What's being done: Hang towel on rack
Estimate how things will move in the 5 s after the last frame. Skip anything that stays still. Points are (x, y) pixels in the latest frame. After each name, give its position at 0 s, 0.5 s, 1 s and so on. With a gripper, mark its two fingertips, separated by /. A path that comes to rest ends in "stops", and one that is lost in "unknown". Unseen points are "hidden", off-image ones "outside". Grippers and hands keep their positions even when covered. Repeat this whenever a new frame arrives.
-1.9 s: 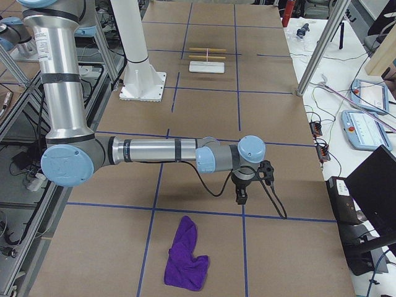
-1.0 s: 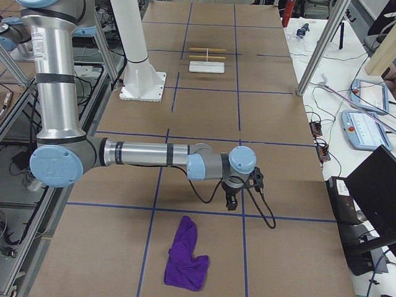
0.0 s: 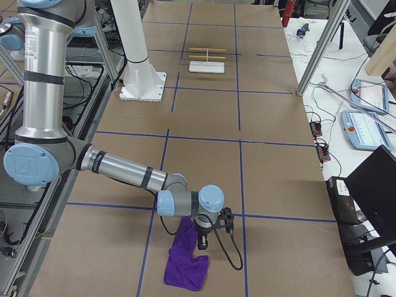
purple towel: (185, 257) (185, 257) (185, 257) (185, 256) (196, 229) (230, 166) (239, 115) (238, 82) (232, 67) (227, 61) (224, 59)
robot's left gripper: outside/(231, 1) outside/(231, 0) outside outside outside outside (243, 1)/(240, 4) (244, 22)/(245, 23) (239, 36)/(243, 36) (229, 45)/(236, 44) (227, 50)/(235, 48)
robot's right gripper: (199, 228)/(201, 244) (184, 236)/(185, 252) (174, 239)/(174, 255) (175, 244)/(175, 247) (194, 213)/(194, 213) (226, 153)/(226, 153) (241, 96)/(241, 97) (238, 63)/(238, 64) (229, 48)/(229, 48) (223, 44)/(223, 44) (221, 42)/(221, 42)

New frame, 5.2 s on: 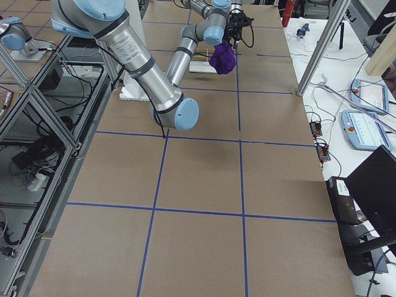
purple towel: (223, 59) (222, 59) (221, 59) (221, 60) (223, 61) (219, 58) (212, 54) (210, 54) stops
robot's left gripper: (226, 51)/(234, 50) (226, 54)/(234, 52) (228, 56)/(234, 54) (230, 57)/(230, 57) (229, 56)/(229, 56) (221, 46)/(221, 46) (212, 40)/(212, 40) (210, 41)/(210, 41) (212, 45)/(212, 45) (213, 46)/(215, 44) (221, 39)/(223, 37)
robot's right gripper: (221, 41)/(221, 42) (219, 42)/(219, 42) (218, 42)/(218, 42) (218, 42)/(218, 43) (218, 43)/(218, 45) (219, 44)/(219, 57) (222, 47)/(222, 62) (223, 49)/(223, 65) (224, 50)/(223, 65) (224, 53)/(223, 69) (229, 72)/(228, 87)

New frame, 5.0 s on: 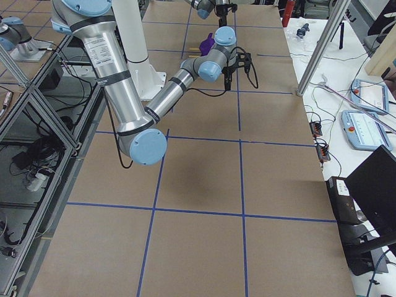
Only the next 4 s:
robot's left gripper: (221, 38)/(223, 36) (231, 22)/(230, 24) (235, 7)/(232, 12) (234, 6)/(230, 11) (234, 7)/(231, 11) (234, 8)/(231, 13) stops
robot's right gripper: (230, 75)/(229, 90) (236, 111)/(236, 128) (237, 161)/(240, 181) (245, 183)/(249, 204) (247, 178)/(251, 199) (243, 183)/(247, 205) (237, 189)/(241, 211) stops

